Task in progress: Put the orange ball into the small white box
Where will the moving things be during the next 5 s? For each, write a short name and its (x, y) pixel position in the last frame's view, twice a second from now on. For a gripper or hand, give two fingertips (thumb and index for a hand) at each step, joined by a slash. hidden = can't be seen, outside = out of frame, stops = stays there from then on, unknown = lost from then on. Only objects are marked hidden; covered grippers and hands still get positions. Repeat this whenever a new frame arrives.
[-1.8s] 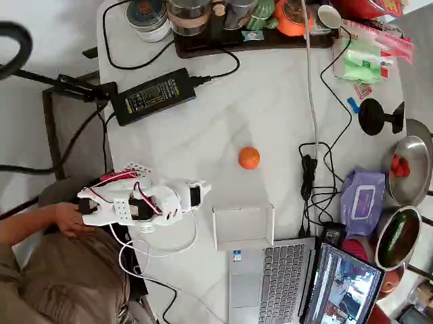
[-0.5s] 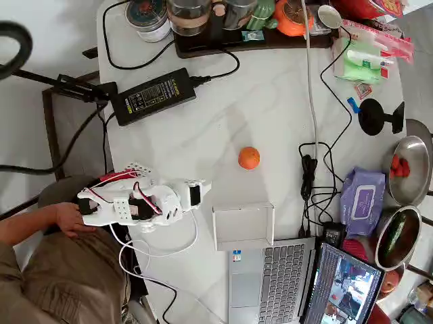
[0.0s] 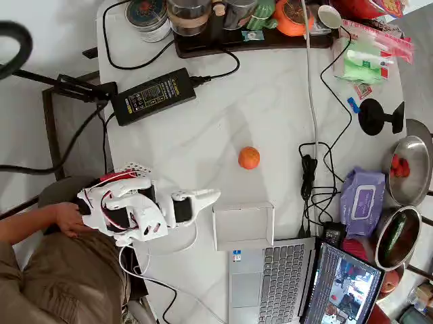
gripper: (218, 194)/(218, 194) (242, 196)/(243, 196) (260, 196)/(261, 196) (263, 186)/(263, 186) (247, 176)/(247, 176) (238, 154)/(238, 154) (241, 164)/(242, 164) (230, 166)/(259, 163) (232, 174)/(259, 173) (227, 164)/(253, 160) (227, 163)/(253, 159)

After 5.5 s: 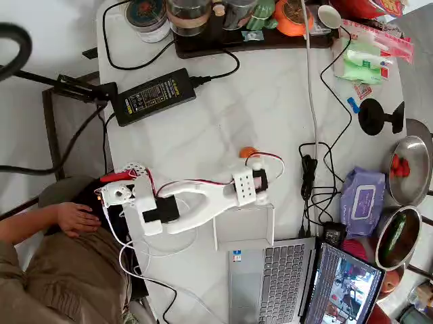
orange ball: (249, 158) (246, 157) (245, 157) (245, 157) (248, 158) (249, 160) (250, 170) (252, 185) (248, 216) (244, 233) (245, 236)
gripper: (231, 170)/(257, 168) (231, 169)/(249, 168) (232, 169)/(244, 168) (233, 169)/(242, 168) (239, 169)/(249, 169) (242, 171)/(252, 171) (239, 190)/(249, 191) (240, 196)/(250, 198) (236, 224)/(245, 227) (228, 242)/(236, 247) (232, 240)/(240, 245)

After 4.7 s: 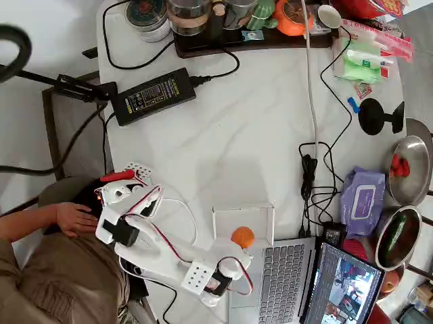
orange ball: (243, 238) (247, 236) (245, 231) (245, 225) (245, 224) (244, 224) (242, 225) (240, 226) stops
gripper: (229, 242)/(238, 247) (233, 239)/(242, 244) (231, 235)/(239, 240) (231, 236)/(251, 247) (232, 234)/(253, 245) (234, 219)/(262, 228) (222, 213)/(254, 222) (205, 199)/(234, 204) (217, 192)/(244, 196) (213, 187)/(236, 190) (208, 178)/(231, 179)

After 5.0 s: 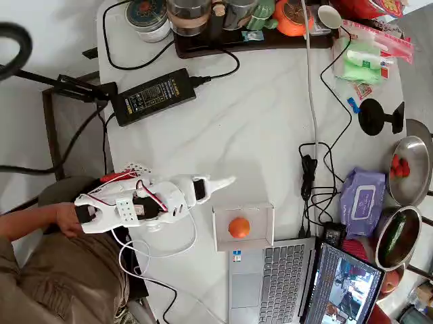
human hand on the left: (76, 236)/(93, 229) (76, 236)/(93, 229) (76, 235)/(93, 229) (75, 235)/(92, 228) (69, 229)/(85, 224) stops
gripper: (208, 178)/(231, 179) (207, 179)/(207, 179) stops

